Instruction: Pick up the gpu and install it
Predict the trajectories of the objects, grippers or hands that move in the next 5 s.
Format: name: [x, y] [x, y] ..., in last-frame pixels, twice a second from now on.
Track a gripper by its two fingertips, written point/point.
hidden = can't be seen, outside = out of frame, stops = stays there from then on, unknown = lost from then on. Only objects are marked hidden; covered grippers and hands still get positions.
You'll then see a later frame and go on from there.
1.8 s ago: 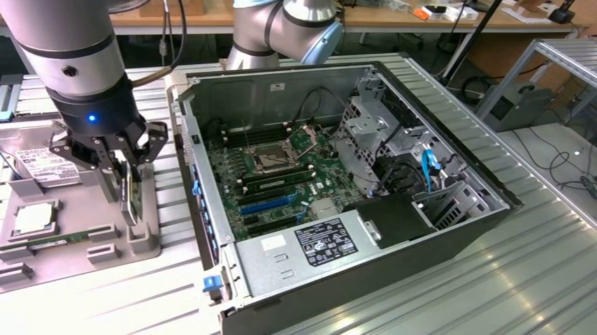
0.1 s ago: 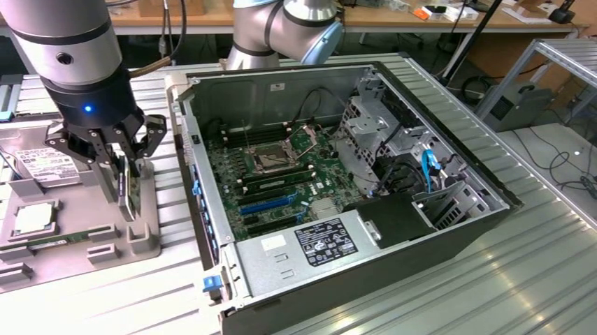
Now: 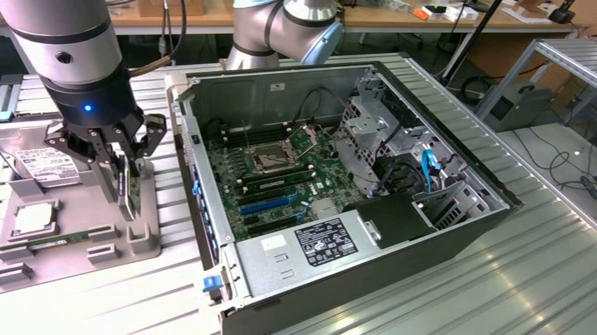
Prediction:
graphics card: [128, 181] [127, 179] [126, 177] [125, 175] [124, 173] [124, 171] [123, 169] [122, 167] [121, 164] [120, 162] [119, 159]
gripper: [135, 171]/[122, 173] [134, 169]/[121, 171] [133, 167]/[120, 169] [132, 165]/[119, 167] [132, 163]/[118, 165] [131, 161]/[118, 163] [130, 159]/[117, 161] [130, 158]/[116, 159] [129, 155]/[115, 157] [128, 153]/[114, 154] [127, 150]/[113, 151]

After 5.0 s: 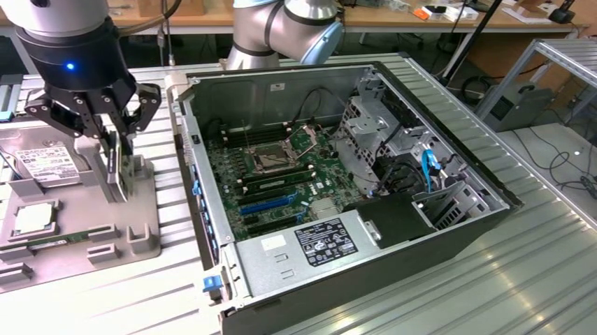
graphics card: [119, 159] [118, 155] [117, 151] [116, 148] [115, 145] [114, 142] [112, 138] [111, 135] [110, 131] [109, 128] [108, 124]
gripper: [127, 150]/[113, 151] [126, 147]/[112, 149] [125, 144]/[111, 146] [124, 141]/[109, 142] [123, 137]/[108, 139] [122, 134]/[107, 136] [121, 131]/[106, 132] [120, 128]/[104, 129] [119, 124]/[103, 126] [117, 119]/[101, 121] [115, 115]/[99, 116]

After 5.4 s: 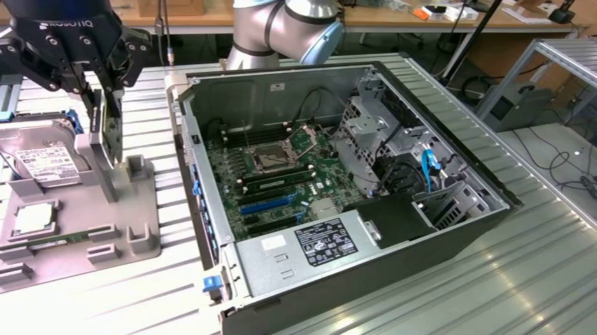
graphics card: [107, 122] [105, 119] [104, 115] [103, 112] [101, 108] [100, 104] [99, 101] [98, 97] [96, 94] [94, 90] [93, 87]
gripper: [115, 112]/[98, 114] [113, 108]/[97, 109] [112, 106]/[96, 107] [111, 102]/[94, 103] [110, 99]/[93, 100] [109, 95]/[91, 96] [107, 89]/[89, 90] [105, 85]/[87, 86] [104, 81]/[86, 82] [102, 76]/[84, 77] [101, 72]/[82, 73]

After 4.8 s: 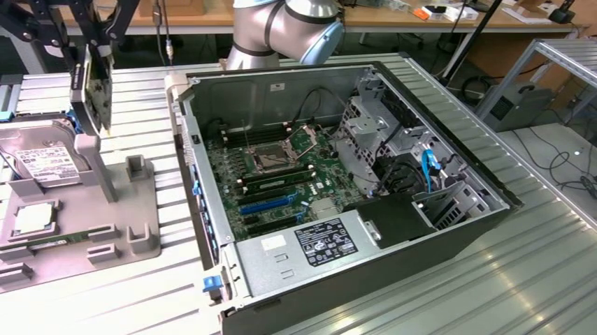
graphics card: [93, 88] [92, 86] [93, 84] [99, 83] [104, 83] [109, 82] [115, 82] [118, 81] [123, 81] [129, 80] [136, 80]
gripper: [101, 74]/[83, 75] [100, 69]/[81, 69] [100, 68]/[81, 69] [105, 68]/[87, 69] [112, 68]/[93, 69] [116, 68]/[98, 69] [121, 68]/[103, 69] [125, 68]/[108, 68] [130, 67]/[112, 68] [135, 67]/[117, 68] [142, 67]/[125, 68]

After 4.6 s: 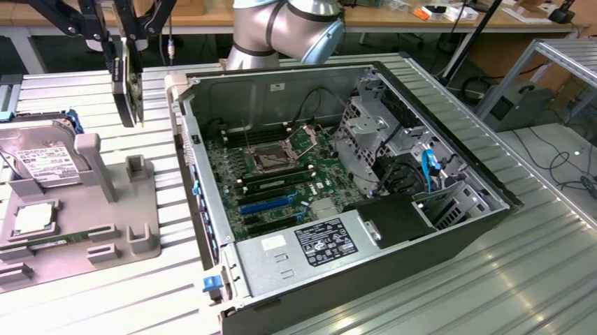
graphics card: [130, 80] [137, 80] [144, 80] [152, 79] [159, 79] [166, 79] [173, 78] [181, 78] [189, 78] [195, 79] [201, 79]
gripper: [135, 67]/[118, 68] [143, 68]/[126, 68] [151, 68]/[135, 69] [157, 69]/[141, 69] [164, 69]/[148, 70] [170, 70]/[154, 70] [180, 70]/[164, 71] [187, 71]/[171, 71] [194, 71]/[179, 72] [201, 72]/[186, 73] [206, 73]/[191, 74]

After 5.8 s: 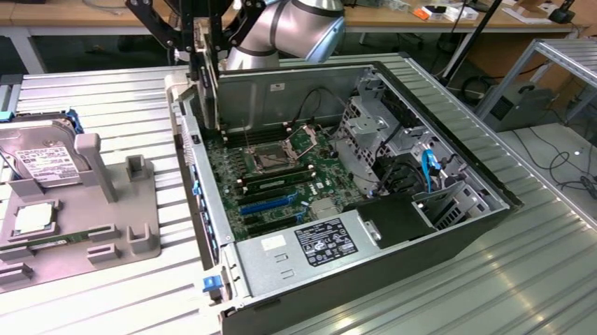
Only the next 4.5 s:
graphics card: [209, 81] [213, 82] [217, 83] [221, 84] [226, 85] [230, 86] [235, 87] [240, 88] [244, 89] [246, 90]
gripper: [212, 75]/[198, 76] [216, 76]/[201, 77] [219, 77]/[205, 78] [224, 79]/[210, 79] [229, 80]/[215, 81] [234, 82]/[221, 82] [238, 83]/[225, 84] [241, 84]/[228, 85] [245, 85]/[232, 86] [248, 87]/[235, 88]

